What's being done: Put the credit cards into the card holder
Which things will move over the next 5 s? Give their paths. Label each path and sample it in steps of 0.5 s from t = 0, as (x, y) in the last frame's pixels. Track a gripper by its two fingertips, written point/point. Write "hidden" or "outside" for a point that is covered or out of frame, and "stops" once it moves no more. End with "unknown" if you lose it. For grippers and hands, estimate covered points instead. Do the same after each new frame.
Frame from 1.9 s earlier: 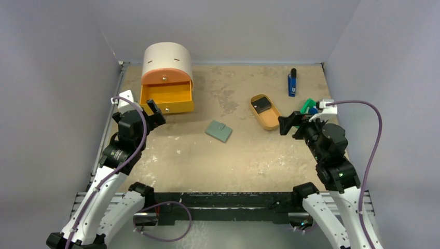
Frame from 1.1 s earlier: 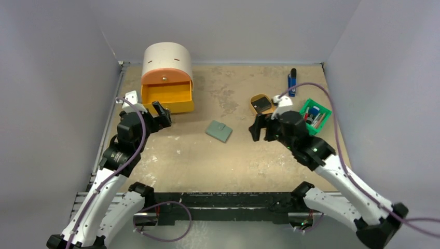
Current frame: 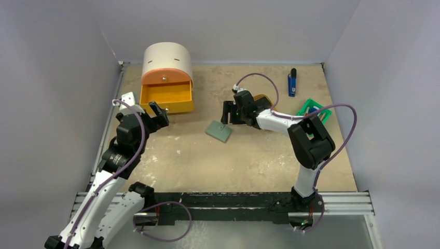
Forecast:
green card holder: (219, 131) (219, 131) (222, 138) (225, 146) stops
robot's left gripper: (144, 117)/(165, 110) (144, 116)/(166, 110) (145, 116)/(166, 110) (167, 129)/(182, 126) (191, 145)/(210, 145) (200, 146)/(218, 144) (206, 147)/(219, 142) (215, 148)/(222, 144) (217, 147)/(220, 144) stops
robot's right gripper: (222, 120)/(235, 120) (223, 126)/(232, 124) (224, 133)/(227, 132) (231, 146)/(234, 146) (234, 145)/(244, 144) (234, 147)/(245, 145) (230, 142)/(240, 142) (228, 141)/(239, 140) (227, 143)/(234, 142) stops

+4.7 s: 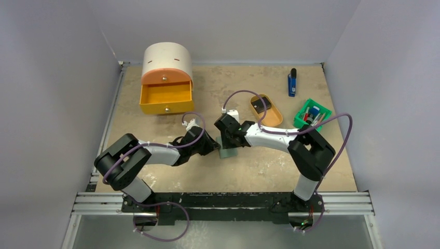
green card holder: (227, 147) (227, 147) (227, 147) (227, 149) (226, 149) (227, 151) (228, 153) (228, 155) (231, 156) (236, 159) (238, 160)
robot's left gripper: (217, 147)/(219, 145) (217, 146)/(219, 145) (215, 148)/(217, 146) (215, 144)/(218, 143) (216, 151)/(228, 148) (217, 150)/(229, 147) (217, 150)/(227, 148) (215, 152)/(224, 150) (219, 150)/(226, 149) (219, 151)/(226, 150) (226, 156)/(227, 156)
robot's right gripper: (226, 145)/(234, 143) (229, 144)/(232, 143) (232, 144)/(232, 144) (236, 148)/(236, 148) (233, 147)/(233, 147) (232, 148)/(232, 148) (234, 149)/(234, 149) (240, 153)/(240, 153) (254, 164)/(254, 164) (258, 169)/(258, 169) (259, 172)/(259, 172)

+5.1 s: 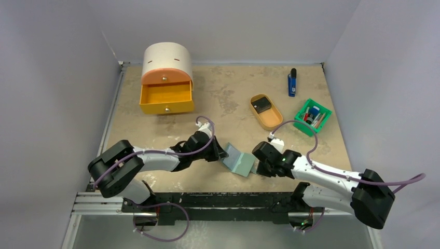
green card holder: (238, 160) (229, 156) (227, 156) (226, 156) (227, 156) (228, 157) (229, 157) stops
robot's left gripper: (227, 155)/(227, 155) (218, 151)/(219, 151) (214, 152)/(214, 151) (213, 154)/(216, 153) (212, 153)/(216, 152) (211, 154)/(216, 152) (214, 153)/(215, 153) (215, 152)/(218, 151) (219, 153)/(219, 153) stops
robot's right gripper: (259, 171)/(259, 171) (244, 151)/(252, 153) (224, 150)/(230, 150) (228, 157)/(232, 157) (229, 157)/(233, 158) (229, 157)/(233, 158) (229, 157)/(233, 158) (231, 159)/(236, 160) (231, 159)/(236, 160) (231, 154)/(241, 157) (221, 150)/(231, 153)

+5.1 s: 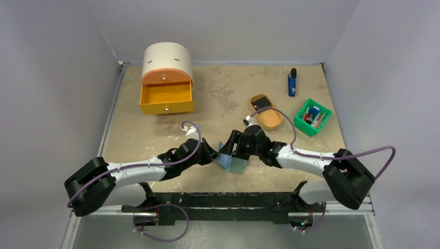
robot's left gripper: (219, 154)/(219, 154) (219, 155)/(220, 155) (219, 155)/(221, 155) (220, 154)/(221, 154) (218, 154)/(220, 154) (216, 156)/(222, 154) (221, 153)/(228, 152) (226, 155)/(227, 155) (226, 154)/(227, 154) (224, 151)/(224, 151) (223, 151)/(223, 151)
robot's right gripper: (220, 151)/(231, 154) (220, 151)/(228, 154) (223, 152)/(228, 154) (228, 156)/(233, 158) (235, 153)/(245, 154) (242, 160)/(248, 161) (241, 159)/(247, 161) (240, 159)/(246, 160) (238, 158)/(247, 160) (233, 152)/(243, 156) (233, 151)/(242, 155)

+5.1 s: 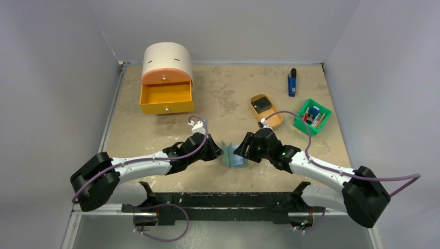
robot's right gripper: (235, 152)/(243, 155) (239, 154)/(246, 156) (232, 153)/(236, 154) (228, 154)/(231, 154) (227, 155)/(228, 155) (229, 151)/(234, 152) (240, 156)/(247, 158) (243, 157)/(246, 158) (245, 158)/(248, 159) stops

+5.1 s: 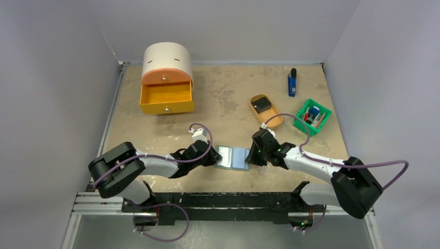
robot's left gripper: (220, 157)/(221, 156) (220, 156)/(221, 156) (220, 157)/(220, 157) (217, 157)/(218, 157) (216, 145)/(217, 145) (227, 154)/(228, 154) (227, 155)/(228, 154) (226, 155)/(227, 155) (223, 156)/(224, 155) (221, 156)/(222, 156) (220, 155)/(222, 154)
robot's right gripper: (246, 160)/(249, 161) (243, 157)/(247, 158) (237, 154)/(243, 155) (235, 155)/(235, 155) (236, 156)/(236, 156) (237, 155)/(242, 156) (235, 150)/(239, 150) (235, 159)/(237, 160) (235, 159)/(237, 160) (245, 163)/(249, 165) (242, 146)/(252, 149)

